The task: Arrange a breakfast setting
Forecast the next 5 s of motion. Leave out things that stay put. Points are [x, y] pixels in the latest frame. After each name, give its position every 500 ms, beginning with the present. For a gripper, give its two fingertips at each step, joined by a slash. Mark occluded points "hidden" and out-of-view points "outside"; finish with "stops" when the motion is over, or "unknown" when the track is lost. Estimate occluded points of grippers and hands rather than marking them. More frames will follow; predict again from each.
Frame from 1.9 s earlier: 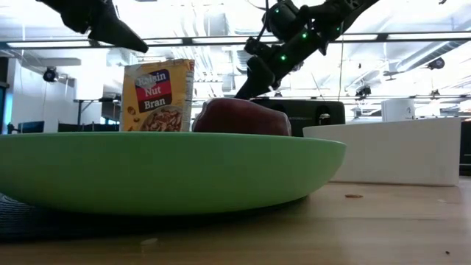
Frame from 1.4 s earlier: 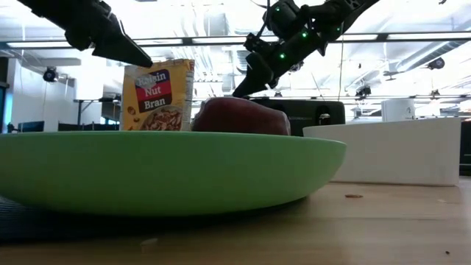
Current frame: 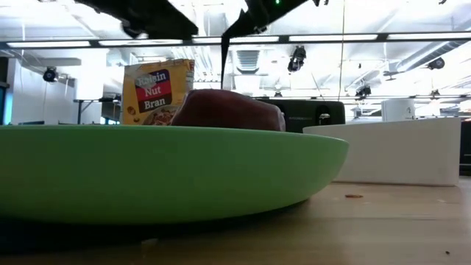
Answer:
metal fork: [223, 77] [216, 54] [213, 59] hidden hidden hidden hidden hidden hidden hidden hidden
robot's left gripper: [190, 38]/[195, 34] [216, 55]/[221, 53] [221, 61]/[221, 61] [212, 48]/[212, 48] [194, 42]/[194, 42] [183, 35]/[183, 35] [170, 39]/[170, 39] [159, 29]/[159, 29] [159, 30]/[159, 30] [158, 33]/[158, 33] [155, 39]/[155, 39]
robot's right gripper: [223, 38]/[223, 38] [218, 4]/[218, 4] [217, 0]/[217, 1] [226, 21]/[226, 26] [226, 72]/[229, 76] [214, 113]/[217, 113] [182, 164]/[185, 159] [180, 168]/[181, 166] [171, 134]/[172, 134] [157, 104]/[157, 104] [177, 97]/[177, 97]

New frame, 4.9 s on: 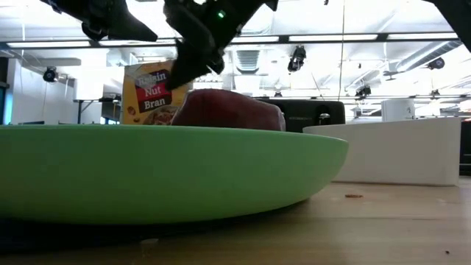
robot's left gripper: [155, 39]/[155, 39] [145, 27]/[145, 27] [130, 21]/[130, 21] [128, 24]/[128, 24] [128, 25]/[128, 25] [128, 25]/[128, 25] [127, 26]/[127, 26] [142, 25]/[142, 25] [164, 105]/[164, 105] [176, 145]/[176, 145] [167, 160]/[174, 162]
robot's right gripper: [166, 86]/[166, 87] [190, 131]/[190, 130] [181, 158]/[182, 155] [175, 163]/[175, 160] [180, 141]/[181, 139] [183, 112]/[182, 109] [184, 152]/[180, 146] [221, 84]/[220, 83] [252, 26]/[250, 28] [287, 0]/[285, 3] [294, 4]/[292, 5]

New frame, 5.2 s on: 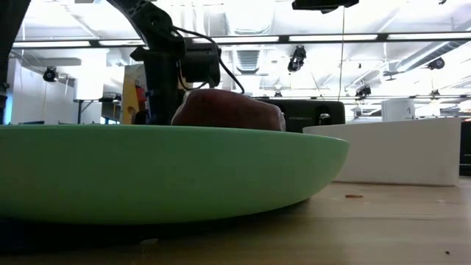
robot's left gripper: [165, 166]/[174, 168] [166, 171]/[171, 173] [168, 173]/[169, 174] [169, 173]/[169, 173] [170, 163]/[171, 163] [177, 119]/[178, 119] [160, 93]/[160, 92] [109, 128]/[109, 127] [108, 157]/[111, 155] [110, 146]/[112, 143] [92, 140]/[91, 137]

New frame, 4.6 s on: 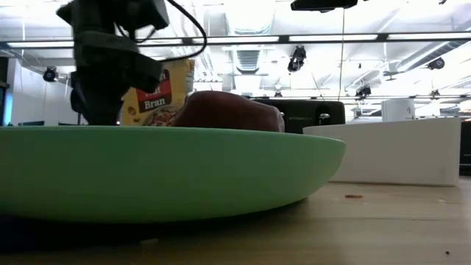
green shallow bowl: [127, 174] [127, 174] [127, 174] [127, 174] [127, 174] [127, 174] [127, 174] [127, 174] [139, 175] [196, 175] [253, 176]
dark red bell pepper: [229, 124] [229, 124] [229, 124] [229, 124] [229, 124] [229, 124] [229, 124] [229, 124] [239, 126] [288, 131] [338, 137]
robot's left gripper: [107, 144]/[109, 140] [87, 137]/[85, 135] [71, 122]/[69, 123] [64, 147]/[55, 154] [67, 158]/[62, 163] [83, 149]/[81, 150] [76, 152]/[72, 154] [105, 105]/[96, 102] [100, 110]/[94, 109] [84, 106]/[76, 105] [77, 84]/[69, 82]
robot's right gripper: [293, 5]/[291, 6] [293, 6]/[291, 7] [291, 2]/[289, 3] [291, 2]/[290, 4] [291, 2]/[289, 4] [291, 2]/[290, 4] [291, 2]/[290, 4] [297, 46]/[295, 48] [277, 108]/[279, 119] [264, 159]/[269, 163] [291, 151]/[291, 151]

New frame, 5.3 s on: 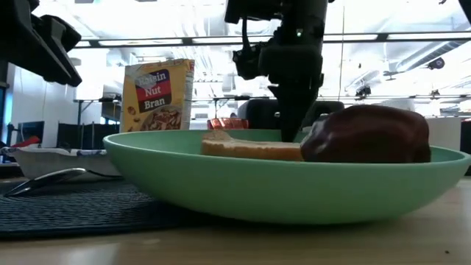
robot's left gripper: [79, 82]/[70, 80] [68, 87]/[59, 84] outside [136, 20]/[128, 16] [114, 24]/[109, 20] [108, 45]/[103, 41] [118, 79]/[117, 76] [119, 89]/[119, 87] stops
robot's right gripper: [287, 146]/[287, 145] [283, 148]/[284, 147] [257, 127]/[257, 126] [264, 47]/[261, 49] [335, 32]/[333, 34] [375, 30]/[373, 32] [384, 70]/[381, 71] [378, 77]/[376, 78] stops

